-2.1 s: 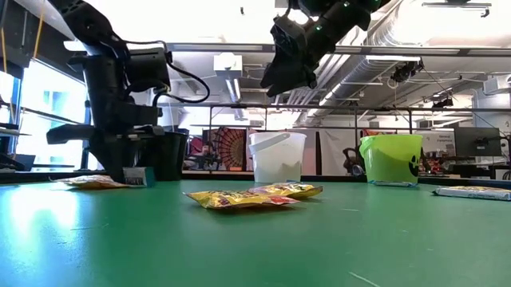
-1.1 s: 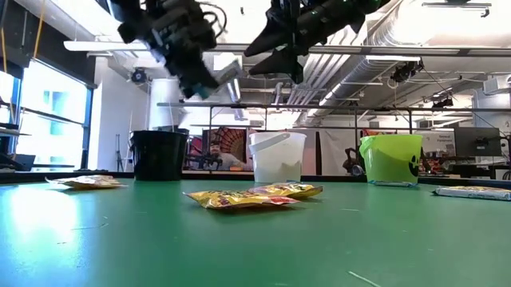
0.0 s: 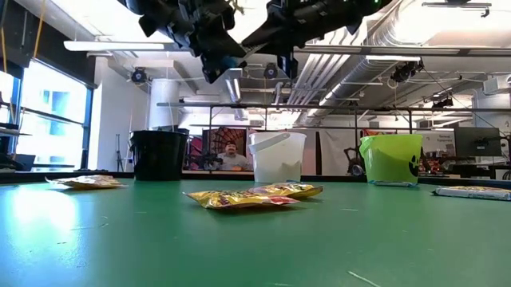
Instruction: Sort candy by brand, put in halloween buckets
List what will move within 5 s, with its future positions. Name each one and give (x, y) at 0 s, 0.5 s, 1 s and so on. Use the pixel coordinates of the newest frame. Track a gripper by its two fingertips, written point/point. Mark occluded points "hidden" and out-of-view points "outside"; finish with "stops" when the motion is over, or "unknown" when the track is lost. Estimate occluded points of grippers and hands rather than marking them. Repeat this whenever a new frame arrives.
white and blue chocolate bar: (245, 54) (271, 94) hidden hidden hidden hidden hidden hidden hidden hidden hidden
robot's left gripper: (245, 66)/(244, 58) (232, 82)/(234, 73) (231, 85)/(233, 77) (230, 86)/(233, 78) stops
robot's right gripper: (245, 45)/(245, 48) (270, 89)/(270, 90) (280, 133)/(281, 134) (280, 129)/(288, 134) (310, 94)/(317, 97) (358, 141)/(364, 142) (370, 176)/(374, 173) (373, 174)/(376, 172) (355, 154)/(351, 155) (370, 174)/(364, 174) (375, 184)/(372, 183)

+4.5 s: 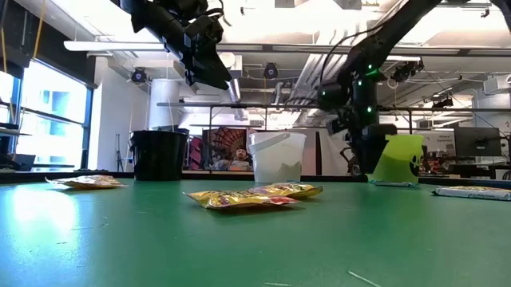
white and blue chocolate bar: (393, 183) (394, 183) (394, 183) (394, 183) (394, 183) (394, 183) (385, 182) (383, 184) (385, 181) (367, 170) (321, 145)
robot's left gripper: (228, 88)/(230, 81) (228, 88)/(230, 81) (227, 89)/(230, 81) (227, 89)/(229, 81) (224, 92)/(226, 85) (223, 92)/(226, 85) (223, 92)/(226, 85) (223, 92)/(226, 85) (222, 92)/(224, 84) stops
robot's right gripper: (370, 174)/(364, 174) (375, 184)/(372, 183) (371, 177)/(371, 177) (368, 161)/(366, 161) (382, 184)/(375, 181) (380, 187)/(377, 186) (367, 184)/(367, 184) (359, 165)/(359, 165) (384, 183)/(376, 182) (375, 180)/(374, 180) (309, 112)/(308, 113)

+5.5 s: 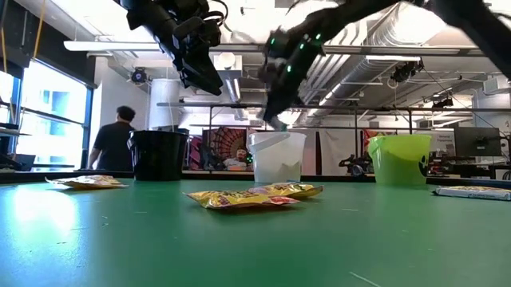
white and blue chocolate bar: (474, 194) (474, 194) (474, 194) (474, 194) (474, 194) (474, 194) (474, 194) (474, 194) (479, 194) (490, 195) (494, 195)
robot's right gripper: (268, 121)/(268, 121) (277, 151)/(278, 151) (269, 130)/(275, 133) (249, 102)/(249, 102) (269, 87)/(269, 87) (367, 88)/(368, 89) (439, 158)/(458, 161) (424, 191)/(441, 192) (434, 199)/(439, 199) (443, 166)/(445, 167) outside/(505, 153)

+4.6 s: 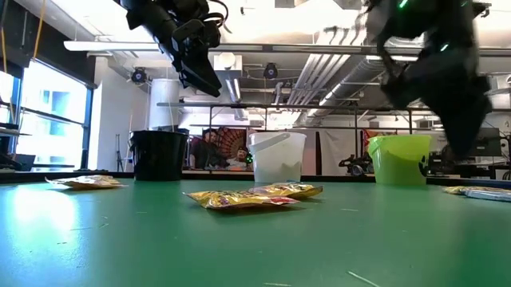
white and blue chocolate bar: (493, 195) (494, 195) (495, 195) (497, 195) (492, 179) (472, 151) (392, 96) (327, 82) (289, 104) (276, 129) hidden
robot's right gripper: (460, 157)/(463, 159) outside outside outside outside (499, 117)/(499, 117) (401, 64)/(401, 64) (328, 52)/(328, 52) (285, 89)/(285, 89) (275, 127)/(275, 127) (271, 134)/(274, 135)

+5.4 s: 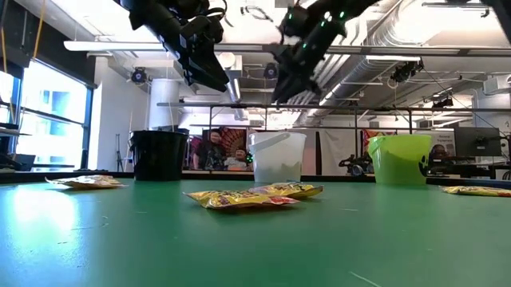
white and blue chocolate bar: (292, 183) (292, 183) (292, 183) (286, 176) (289, 181) (291, 183) (291, 183) (289, 176) (288, 165) stops
robot's left gripper: (226, 90)/(228, 83) (225, 90)/(227, 83) (225, 90)/(227, 83) (225, 91)/(227, 83) (225, 91)/(227, 83) (223, 94)/(225, 87) (221, 100)/(223, 93) (229, 92)/(227, 87) (243, 109)/(238, 111) (272, 136)/(273, 139) (282, 144)/(284, 149)
robot's right gripper: (274, 100)/(278, 103) (291, 119)/(292, 121) (285, 165)/(292, 171) (292, 184)/(296, 188) (296, 175)/(296, 175) (297, 154)/(297, 157) (296, 164)/(296, 164) (292, 181)/(292, 181) (292, 187)/(292, 187) stops

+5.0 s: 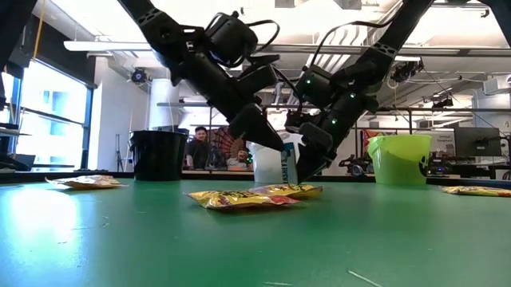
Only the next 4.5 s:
white and blue chocolate bar: (288, 164) (287, 165) (286, 165) (284, 163) (277, 154) (270, 145) (271, 97) (276, 128) hidden hidden
robot's left gripper: (282, 144)/(284, 149) (286, 142)/(287, 146) (285, 150)/(285, 154) (285, 150)/(285, 152) (285, 151)/(285, 151) (270, 126)/(270, 126) (269, 82)/(269, 82) (275, 115)/(275, 115) (272, 132)/(273, 132) (273, 111)/(276, 109)
robot's right gripper: (291, 187)/(291, 187) (291, 187)/(291, 187) (291, 186)/(291, 186) (289, 185)/(289, 185) (289, 185)/(289, 185) (291, 146)/(291, 146) (292, 128)/(297, 132) (299, 118)/(299, 118) (302, 117)/(303, 117) (321, 100)/(322, 100)

